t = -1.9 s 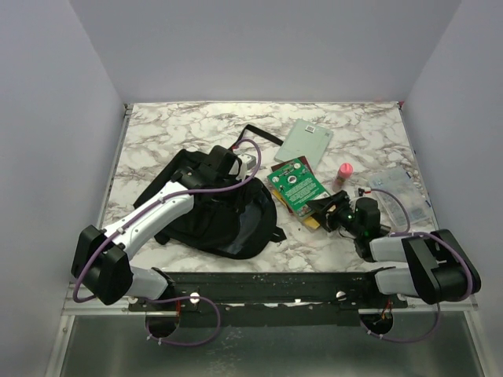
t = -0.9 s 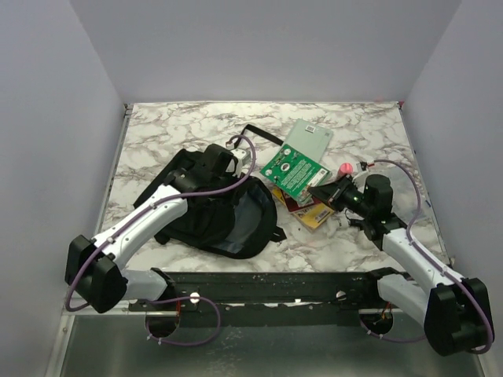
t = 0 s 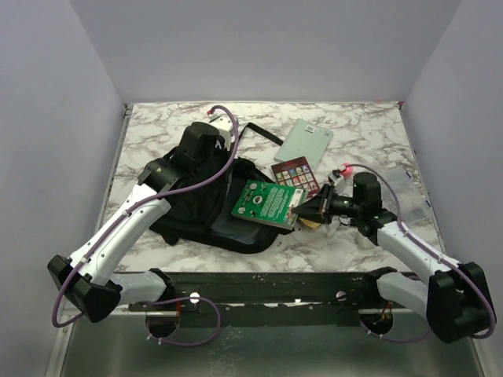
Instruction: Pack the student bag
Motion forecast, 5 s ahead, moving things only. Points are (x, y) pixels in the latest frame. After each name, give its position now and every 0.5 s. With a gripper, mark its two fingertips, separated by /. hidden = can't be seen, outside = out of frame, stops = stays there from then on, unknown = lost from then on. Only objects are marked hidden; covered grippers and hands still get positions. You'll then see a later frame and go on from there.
green book: (269, 204) (247, 198) (226, 193) (213, 189) hidden hidden hidden (207, 187) stops
robot's right gripper: (293, 212)/(293, 213) (264, 201)/(264, 202) (246, 195)/(246, 196) (222, 195)/(223, 195) (218, 196)/(220, 198) (222, 196)/(231, 202) (255, 200)/(267, 205) (300, 195)/(312, 205) (298, 206)/(303, 219) (299, 197)/(302, 209) (297, 188)/(299, 198)

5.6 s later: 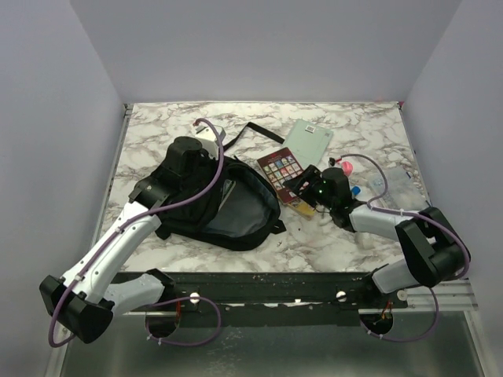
black backpack: (211, 201) (206, 207) (202, 213) (201, 214) (201, 214) (201, 214) (201, 214) (201, 214) (201, 214) (201, 212) (201, 210)
green book: (207, 188) (204, 192) (201, 195) (200, 196) (200, 196) (200, 196) (200, 196) hidden hidden hidden hidden
robot's left gripper: (228, 174)/(228, 174) (204, 169)/(204, 169) (194, 174)/(194, 174) (207, 177)/(207, 177) (209, 178)/(209, 178) (212, 180)/(212, 180) (207, 177)/(207, 177) (210, 178)/(210, 178) (204, 176)/(223, 180) (211, 176)/(235, 183) (252, 174)/(270, 168)
robot's right gripper: (285, 182)/(297, 191) (280, 178)/(303, 177) (275, 194)/(295, 187) (275, 195)/(290, 190) (286, 201)/(288, 200) (272, 199)/(287, 195) (262, 179)/(281, 172) (267, 174)/(271, 172) (265, 170)/(265, 170) (275, 172)/(292, 173) (298, 179)/(311, 182)

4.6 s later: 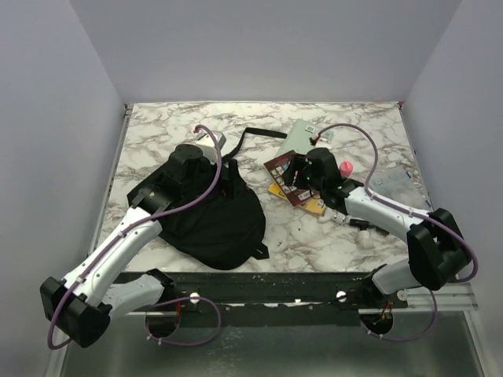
dark red book: (290, 178) (291, 178) (291, 178) (290, 178) (288, 175) (277, 172) (263, 177) (271, 180) (292, 175) (300, 186) (295, 196)
robot's left gripper: (223, 177)/(246, 183) (254, 174)/(272, 165) (259, 172)/(273, 156) (265, 174)/(276, 157) (275, 169)/(279, 164) (261, 159)/(261, 159) (249, 170)/(249, 170) (244, 173)/(244, 173) (227, 194)/(248, 190) (232, 211)/(255, 219) (237, 223)/(248, 228)
robot's right gripper: (284, 174)/(299, 176) (298, 179)/(311, 182) (299, 183)/(310, 186) (297, 182)/(308, 186) (294, 184)/(305, 187) (278, 189)/(298, 187) (244, 214)/(266, 194) (266, 198)/(266, 198) (304, 168)/(304, 168) (308, 190)/(308, 190) (303, 197)/(303, 197)

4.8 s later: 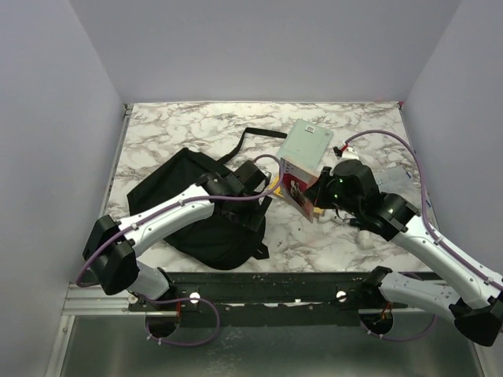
dark red book: (298, 190) (292, 203) (277, 207) (251, 221) (230, 215) (222, 214) hidden hidden hidden hidden hidden
robot's left gripper: (236, 217)/(257, 227) (239, 221)/(239, 221) (221, 188)/(221, 188) (224, 186)/(224, 186) (229, 188)/(229, 188) (230, 191)/(230, 191) (231, 191)/(231, 191) (228, 194)/(228, 194) (225, 198)/(225, 198) (223, 207)/(223, 207) (212, 212)/(212, 212)
robot's right gripper: (306, 192)/(306, 192) (301, 204)/(301, 204) (287, 207)/(287, 207) (265, 219)/(265, 219) (236, 212)/(236, 212) (229, 215)/(238, 226) (215, 207)/(218, 210) (222, 213)/(232, 220) (229, 202)/(242, 204) (274, 196)/(292, 198) (296, 183)/(317, 188)

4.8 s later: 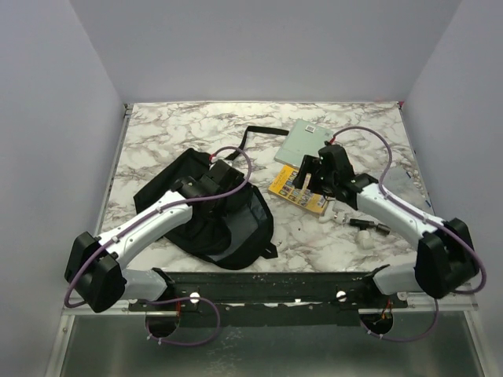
yellow book: (300, 191) (300, 191) (300, 191) (295, 194) (290, 198) (284, 204) (283, 207) (286, 207) stops
robot's left gripper: (217, 212)/(217, 212) (201, 209)/(201, 209) (199, 207)/(217, 207) (225, 209)/(243, 207) (241, 214)/(257, 210) (242, 213)/(257, 208) (240, 211)/(255, 207) (239, 212)/(255, 207) (246, 208)/(258, 195) (264, 209)/(276, 199) (267, 226)/(281, 217)
robot's right gripper: (295, 181)/(315, 187) (296, 182)/(318, 186) (292, 174)/(316, 177) (290, 177)/(313, 179) (275, 187)/(296, 191) (276, 212)/(300, 208) (276, 224)/(294, 217) (285, 220)/(285, 220) (278, 214)/(278, 214) (291, 209)/(300, 210) (302, 212)/(312, 215)

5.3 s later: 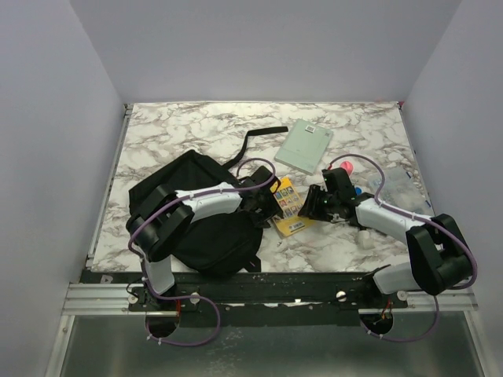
yellow book: (289, 207) (292, 203) (291, 202) (293, 205) (296, 193) (301, 173) (297, 175) (295, 181) (293, 189) (280, 205) (270, 225)
robot's left gripper: (272, 224)/(282, 217) (281, 217)/(281, 217) (282, 211)/(282, 211) (285, 210)/(285, 210) (289, 209)/(289, 209) (279, 212)/(284, 206) (234, 221)/(255, 220) (217, 242)/(238, 248) (223, 222)/(223, 222) (228, 192)/(228, 192) (231, 190)/(231, 190)
robot's right gripper: (298, 214)/(308, 217) (298, 215)/(307, 217) (300, 201)/(316, 214) (305, 212)/(312, 231) (298, 198)/(298, 210) (302, 187)/(302, 187) (302, 190)/(302, 190) (300, 192)/(300, 192) (299, 203)/(299, 203) (291, 218)/(291, 218) (279, 240)/(279, 240)

